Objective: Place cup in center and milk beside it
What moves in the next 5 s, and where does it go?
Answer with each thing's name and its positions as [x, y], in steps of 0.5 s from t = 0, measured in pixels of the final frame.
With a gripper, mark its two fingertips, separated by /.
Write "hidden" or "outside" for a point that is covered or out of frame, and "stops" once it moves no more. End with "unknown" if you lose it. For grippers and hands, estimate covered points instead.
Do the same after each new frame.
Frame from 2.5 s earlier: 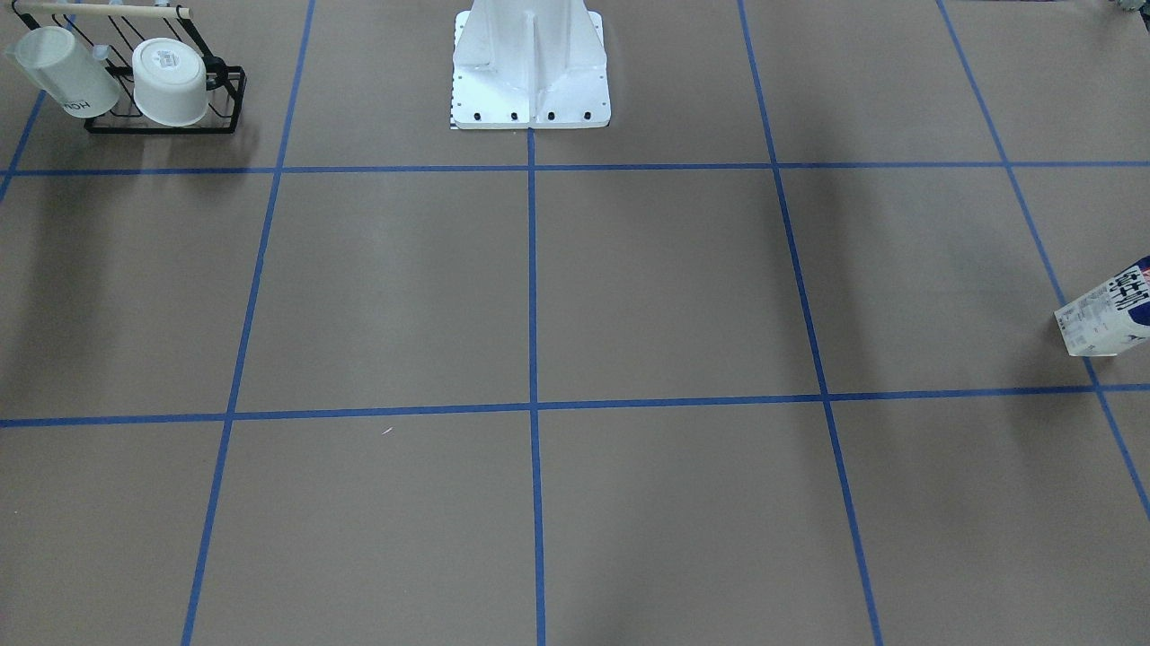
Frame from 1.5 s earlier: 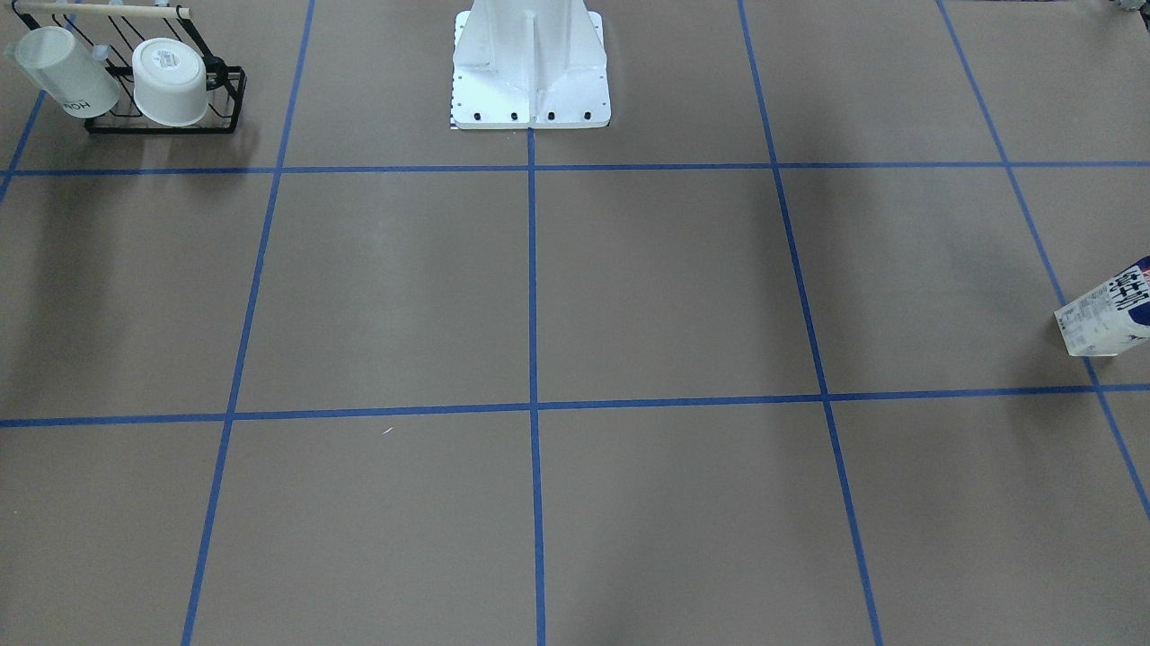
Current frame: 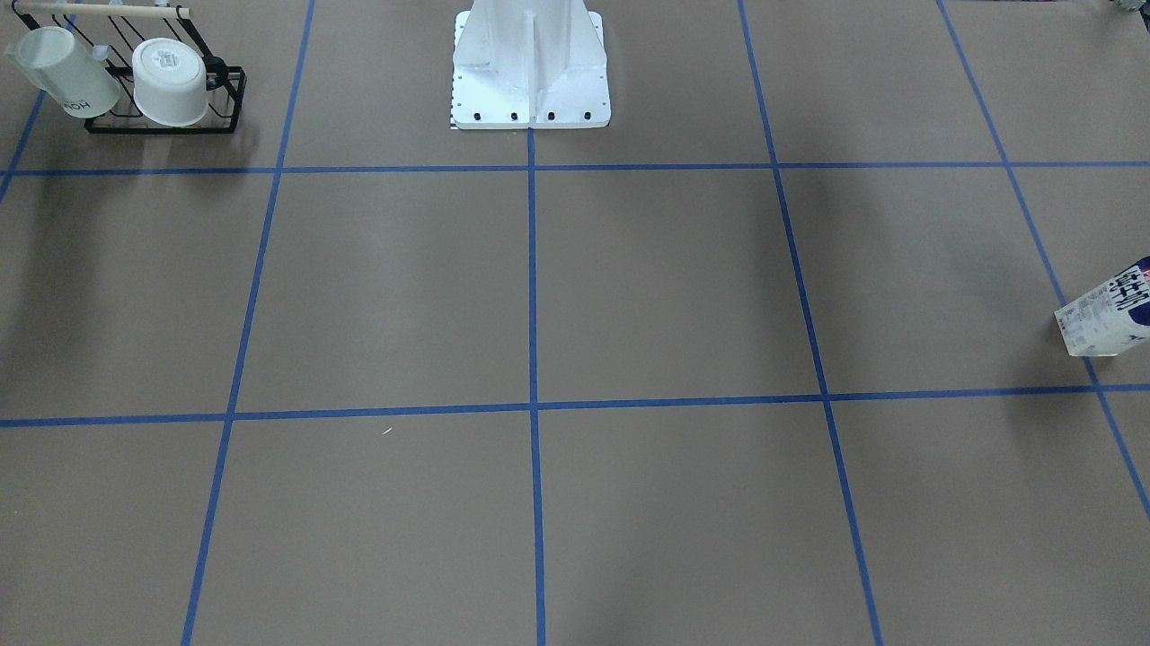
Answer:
white mug: hidden hidden hidden hidden hidden [63, 382] [221, 343] [427, 292] [512, 268] [530, 262] [533, 260]
left gripper: outside outside outside outside outside [61, 359]/[79, 352] [226, 323]/[243, 318] [441, 277]/[458, 274] [529, 260]/[546, 259] [543, 256]/[574, 255] [539, 254]/[589, 253]

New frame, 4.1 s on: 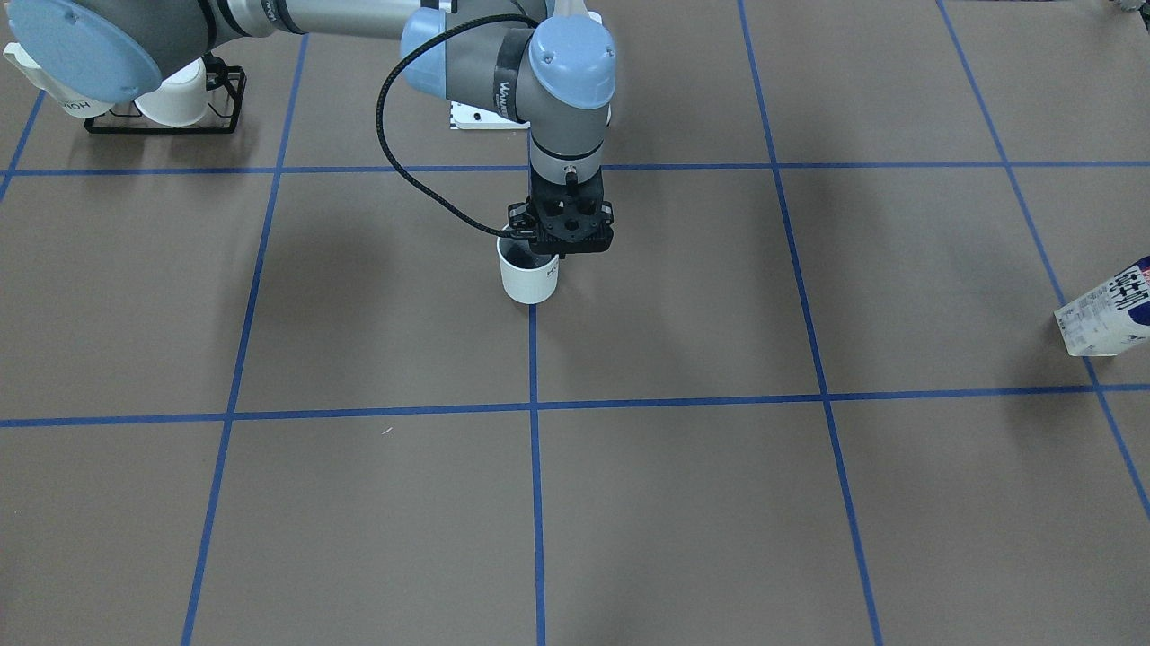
left gripper: [546, 257]/[562, 257] [542, 255]/[578, 254] [538, 254]/[593, 252] outside outside outside outside outside outside outside outside

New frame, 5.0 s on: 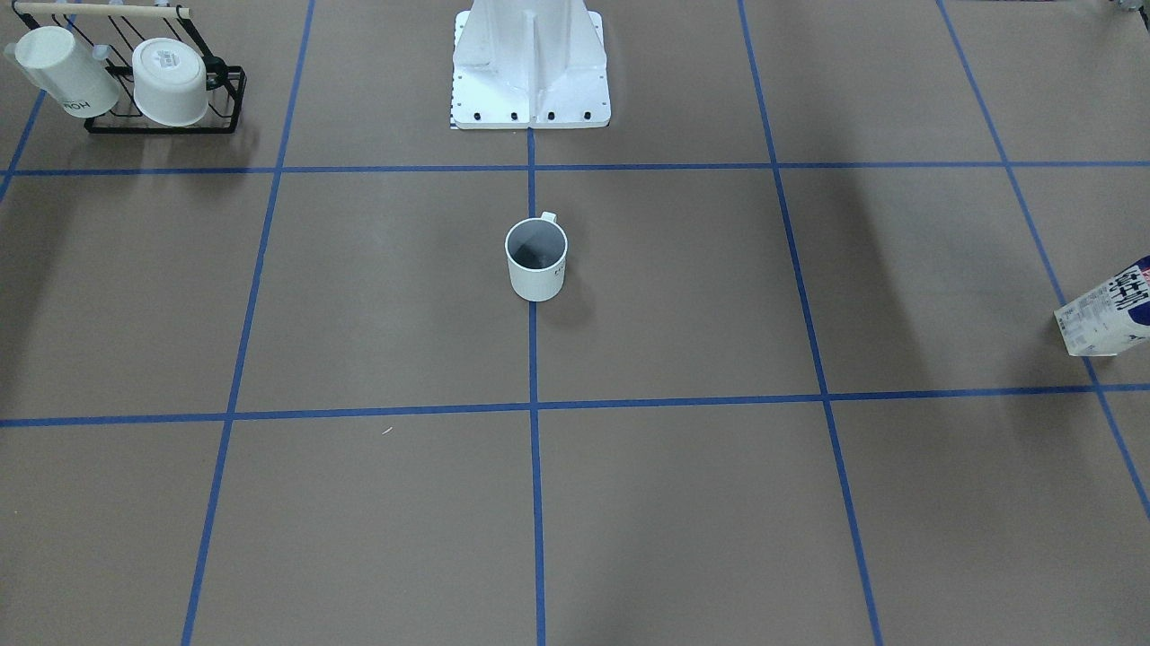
blue and white milk carton: [1123, 307] [1124, 307] [1124, 307] [1080, 299] [994, 285] [908, 271] [811, 261] [711, 254] [613, 246] [608, 246] [603, 246]
right gripper: outside outside outside outside outside [902, 246]/[963, 235] [818, 240]/[875, 230] [707, 232]/[760, 222] [598, 224]/[647, 215] [593, 218]/[654, 211] [587, 211]/[662, 207]

